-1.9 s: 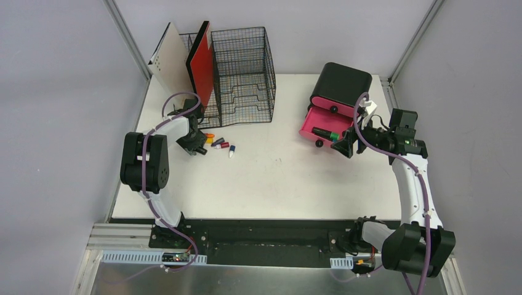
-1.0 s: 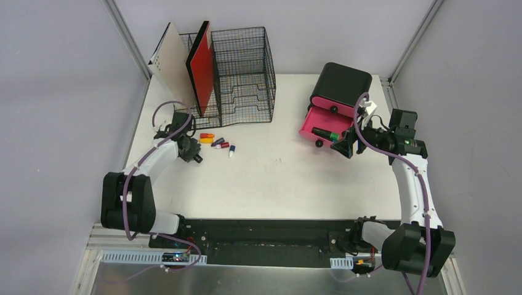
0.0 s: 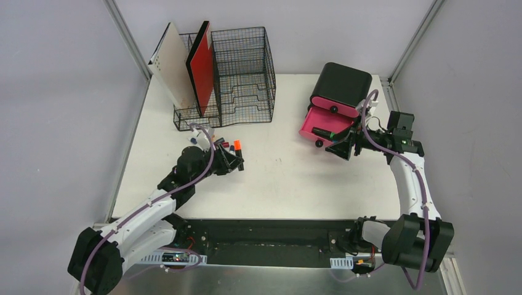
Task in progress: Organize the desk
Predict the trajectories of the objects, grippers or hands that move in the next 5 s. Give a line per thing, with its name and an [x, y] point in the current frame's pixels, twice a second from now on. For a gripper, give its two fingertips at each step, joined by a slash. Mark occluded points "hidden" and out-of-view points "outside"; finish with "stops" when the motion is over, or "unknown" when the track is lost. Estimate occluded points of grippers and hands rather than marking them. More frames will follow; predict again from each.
black highlighter with orange cap: [239, 155] [258, 157] [280, 158] [305, 157] [316, 153] [317, 152] [320, 152] [332, 147] [340, 130] [332, 123] [324, 128]
robot's left gripper: [240, 159]/[242, 159] [255, 161]/[258, 161] [280, 161]/[283, 163] [302, 161]/[305, 163] [317, 157]/[320, 159] [315, 155]/[319, 156] [300, 157]/[319, 169] [257, 166]/[278, 179] [241, 169]/[263, 180] stops
robot's right gripper: [326, 148]/[333, 137] [325, 146]/[330, 136] [325, 144]/[329, 134] [317, 144]/[321, 137] [314, 143]/[319, 138] [314, 143]/[315, 142] [317, 144]/[318, 143] [330, 139]/[331, 138] [337, 122]/[339, 120] [327, 118]/[329, 116] [326, 125]/[333, 117]

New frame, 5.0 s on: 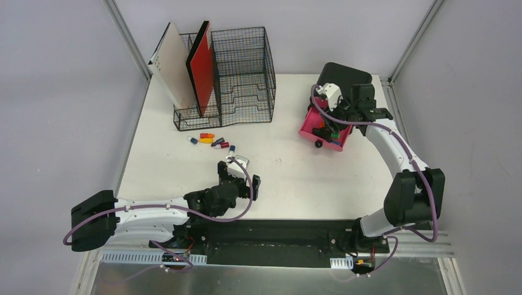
black highlighter with green cap: [325, 134] [325, 134] [325, 134] [325, 134] [325, 134] [325, 134] [325, 134] [325, 134] [326, 132] [327, 126] [329, 121]
pink drawer with black knob: [325, 128] [325, 128] [325, 128] [325, 128] [325, 128] [325, 128] [325, 128] [325, 128] [326, 126] [328, 122] [331, 117]
robot's left gripper: [237, 169]/[260, 179] [237, 169]/[260, 179] [236, 168]/[259, 177] [229, 168]/[252, 175] [222, 160]/[245, 163] [226, 160]/[249, 165] stops
robot's right gripper: [325, 126]/[333, 117] [324, 127]/[336, 115] [332, 142]/[342, 132] [333, 143]/[343, 133] [332, 143]/[343, 132] [333, 143]/[342, 134] [328, 151]/[328, 149] [323, 154]/[323, 154] [323, 153]/[323, 153] [325, 152]/[326, 148] [326, 144]/[330, 134]

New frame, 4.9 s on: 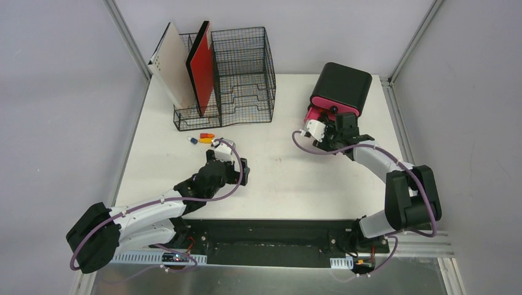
robot's left gripper: [227, 161]/[249, 168] [227, 161]/[249, 168] [227, 161]/[249, 168] [227, 161]/[249, 168] [227, 161]/[249, 168] [230, 162]/[251, 170] [266, 153]/[285, 161] [300, 144]/[319, 149] [312, 131]/[326, 128] [316, 129]/[326, 125] [323, 128]/[330, 125]
robot's right gripper: [326, 145]/[329, 135] [329, 139]/[337, 124] [328, 140]/[340, 122] [325, 139]/[337, 121] [321, 144]/[334, 127] [331, 149]/[346, 137] [334, 145]/[351, 135] [338, 142]/[356, 134] stops

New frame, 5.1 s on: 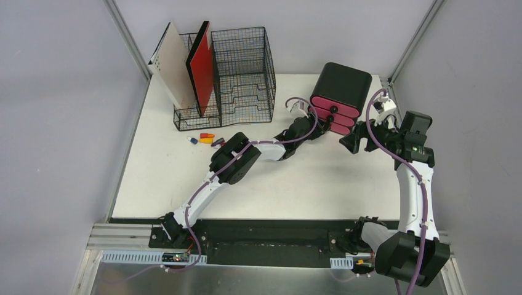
pink drawer with black knob: [331, 120] [330, 123] [327, 129] [326, 132] stops
robot's left gripper: [324, 127]/[330, 125] [323, 130]/[327, 128] [318, 139]/[321, 138] [316, 143]/[319, 141] [314, 145]/[318, 143] [309, 146]/[319, 144] [297, 149]/[311, 151] [255, 147]/[274, 154] [222, 148]/[239, 149] [226, 143]/[239, 144] [228, 147]/[236, 148]

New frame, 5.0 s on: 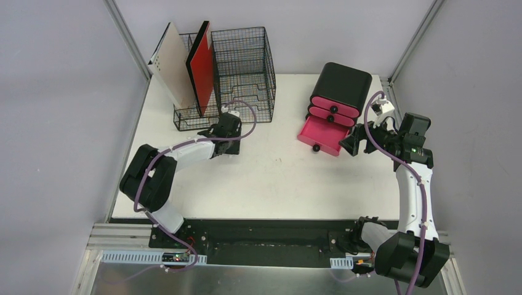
small blue bottle with white cap: [232, 151] [232, 151] [232, 151] [231, 154] [248, 154] [276, 150] [302, 143] [319, 135] hidden [335, 148] [335, 148]
robot's left gripper: [228, 148]/[236, 149] [231, 148]/[236, 149] [232, 148]/[236, 149] [230, 152]/[234, 152] [246, 151]/[250, 151] [277, 147]/[280, 147] [306, 138]/[309, 138] [317, 129]/[320, 129] [318, 128]/[321, 127] [313, 132]/[325, 130] [290, 135]/[309, 144]
robot's right gripper: [340, 142]/[358, 134] [340, 142]/[358, 134] [340, 142]/[358, 133] [339, 142]/[357, 133] [336, 143]/[350, 134] [331, 147]/[341, 137] [324, 150]/[331, 141] [329, 146]/[340, 139] [334, 144]/[348, 137] stops

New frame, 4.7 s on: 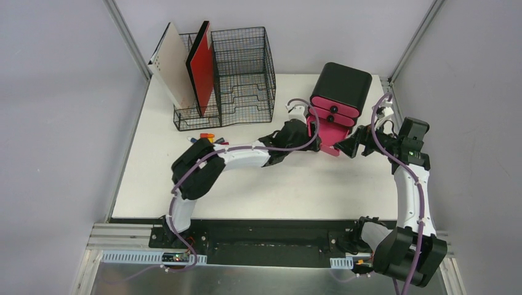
small red bottle with white cap: [223, 146] hidden hidden hidden [223, 146] [223, 147] [225, 153] [227, 160] [251, 158] [293, 149] [310, 144]
robot's left gripper: [306, 139]/[321, 140] [254, 137]/[275, 145] [215, 152]/[235, 147] [217, 150]/[227, 141] [217, 147]/[225, 137] [218, 149]/[226, 141] [218, 149]/[222, 146] [215, 161]/[218, 158] [251, 156]/[253, 155] [296, 143]/[299, 143] [318, 140]/[321, 140]
robot's right gripper: [336, 143]/[350, 137] [336, 144]/[350, 137] [337, 144]/[351, 137] [337, 144]/[352, 137] [337, 144]/[352, 137] [337, 144]/[352, 137] [337, 144]/[352, 137] [337, 144]/[351, 136] [326, 149]/[333, 138] [318, 156]/[321, 145] [316, 155]/[320, 145]

